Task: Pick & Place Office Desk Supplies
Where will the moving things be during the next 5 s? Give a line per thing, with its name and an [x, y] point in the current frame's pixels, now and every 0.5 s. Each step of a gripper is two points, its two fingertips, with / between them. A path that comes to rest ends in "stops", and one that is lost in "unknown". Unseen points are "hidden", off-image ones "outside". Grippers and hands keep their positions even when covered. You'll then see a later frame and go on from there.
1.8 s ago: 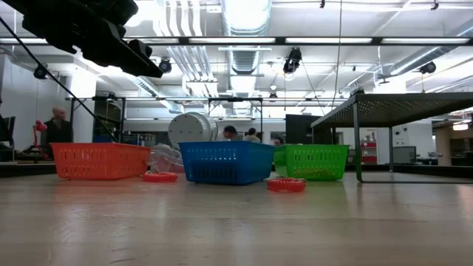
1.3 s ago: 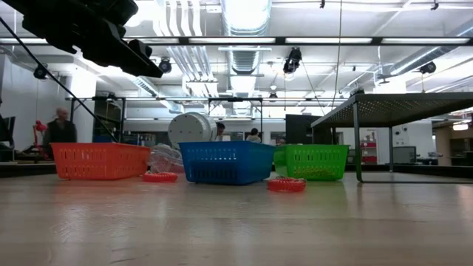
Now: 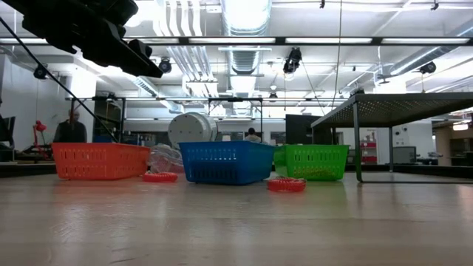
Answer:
blue coil wristband: hidden hidden [447, 85] [369, 43] [348, 30] [327, 18] [299, 17] [271, 17] [252, 16] [222, 32] [191, 39]
robot's left gripper: [162, 75]/[148, 69] [162, 75]/[148, 69] [162, 75]/[148, 69] [162, 75]/[148, 69] [161, 75]/[147, 70] [158, 81]/[143, 75] [164, 72]/[152, 62] [165, 70]/[154, 58] [173, 57]/[164, 43] [188, 57]/[182, 45] [192, 57]/[186, 45]
robot's right gripper: outside outside [463, 74]/[463, 75] [371, 34]/[371, 34] [343, 19]/[343, 19] [338, 15]/[338, 15] [308, 12]/[308, 12] [281, 20]/[281, 20] outside [233, 25]/[233, 25] [199, 33]/[199, 33]

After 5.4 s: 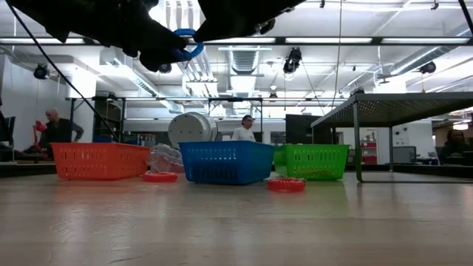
blue coil wristband: [186, 44] [187, 46] [188, 50] [189, 51] [189, 51] [188, 51] [185, 56] [167, 80] [128, 93] [106, 122] [99, 140]
robot's left gripper: [192, 56]/[186, 45] [191, 56]/[186, 46] [188, 55]/[187, 53] [188, 55]/[187, 53] [188, 55]/[187, 53] [188, 55]/[187, 53] [188, 55]/[187, 53] [165, 80]/[165, 79] [129, 92]/[129, 91] [103, 121]/[103, 121] [101, 143]/[101, 143]
robot's right gripper: [197, 38]/[198, 38] [198, 40]/[198, 40] [199, 43]/[199, 43] [199, 43]/[199, 43] [198, 43]/[199, 42] [194, 44]/[202, 40] [192, 44]/[204, 39] [227, 27]/[238, 22] [263, 28]/[273, 25] [279, 44]/[288, 40] [278, 48]/[288, 44]

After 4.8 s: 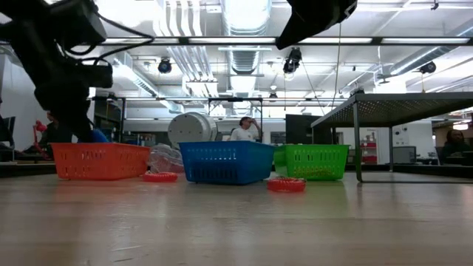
blue coil wristband: [96, 142] [103, 138] [110, 134] [112, 133] [112, 133] [112, 133] [112, 133] [110, 134] [109, 135] [101, 153] [92, 171]
robot's left gripper: [94, 144]/[94, 144] [112, 136]/[112, 135] [113, 134]/[113, 134] [112, 134]/[113, 134] [112, 134]/[112, 134] [113, 134]/[113, 134] [112, 134]/[113, 134] [109, 136]/[109, 136] [109, 137]/[109, 136] [108, 137]/[109, 136] [130, 109]/[131, 104]

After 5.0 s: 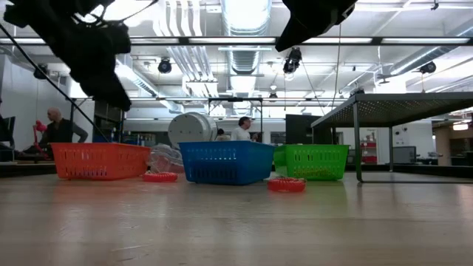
robot's left gripper: [130, 109]/[131, 104] [160, 91]/[156, 87] [171, 131]/[168, 130] [169, 161]/[167, 159] [172, 177]/[170, 177] [169, 173]/[167, 172] [169, 166]/[166, 166] [168, 161]/[165, 161] [162, 166]/[160, 167] [158, 174]/[156, 175] [155, 179]/[153, 180]

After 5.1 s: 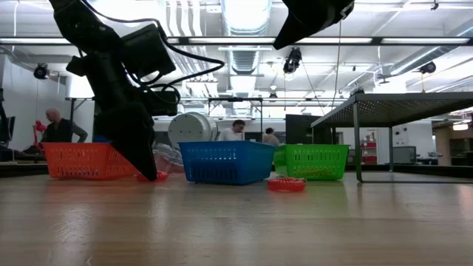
red coil wristband: [152, 177] [149, 177] [149, 176] [162, 146] [154, 111] [123, 110] [101, 130] [96, 154] [96, 166] [96, 169] [96, 170]
robot's left gripper: [154, 179]/[153, 180] [155, 179]/[154, 179] [159, 176]/[159, 176] [173, 141]/[173, 141] [164, 96]/[164, 96] [133, 96]/[134, 96] [111, 120]/[112, 119] [108, 146]/[109, 146] [105, 157]/[107, 156] [102, 157]/[113, 155] [106, 151]/[119, 149]

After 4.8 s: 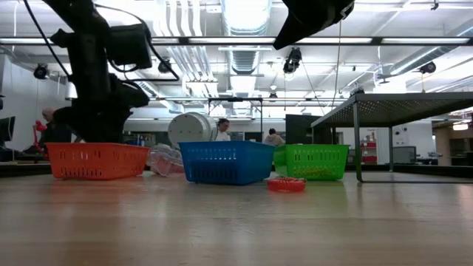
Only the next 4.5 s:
robot's left gripper: [102, 156]/[115, 154] [118, 135]/[130, 131] [139, 118]/[149, 112] [169, 67]/[178, 57] [179, 64]/[188, 51] [165, 43]/[175, 29] [80, 75]/[96, 58] outside outside outside

